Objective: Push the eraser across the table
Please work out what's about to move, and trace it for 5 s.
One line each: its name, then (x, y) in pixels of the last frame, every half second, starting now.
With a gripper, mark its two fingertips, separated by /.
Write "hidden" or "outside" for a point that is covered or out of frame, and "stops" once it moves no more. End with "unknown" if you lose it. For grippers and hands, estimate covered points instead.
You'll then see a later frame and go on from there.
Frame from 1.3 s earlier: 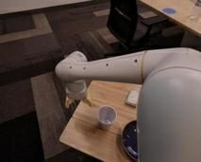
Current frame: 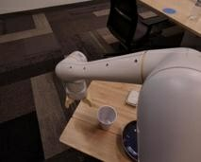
robot's right gripper: (71, 106)/(90, 104) (71, 106)/(90, 104) (71, 106)/(90, 104) (71, 106)/(90, 104) (71, 106)/(90, 104) (71, 106)/(90, 104) (79, 101)/(99, 101) (88, 95)/(108, 93) (115, 95)/(135, 97) (124, 101)/(146, 105) (137, 108)/(159, 115)

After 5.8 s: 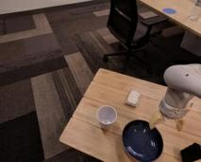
black eraser: (193, 153) (193, 153) (193, 153) (194, 156) (196, 158) (197, 159) (197, 159) (197, 159) (197, 160) (197, 160) hidden
robot's right gripper: (153, 127)/(176, 127) (152, 127)/(175, 127) (154, 139)/(173, 136) (166, 149)/(187, 150) (185, 151)/outside (181, 148)/outside (180, 149)/outside (179, 149)/outside (182, 152)/outside (181, 154)/outside (186, 154)/outside

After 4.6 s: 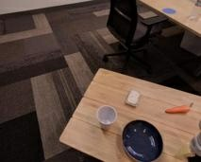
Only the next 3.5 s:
robot's right gripper: (181, 154)/outside (190, 155)/outside (199, 159)/outside (178, 151)/outside (178, 154)/(199, 157) (185, 156)/outside (187, 155)/outside (191, 155)/outside

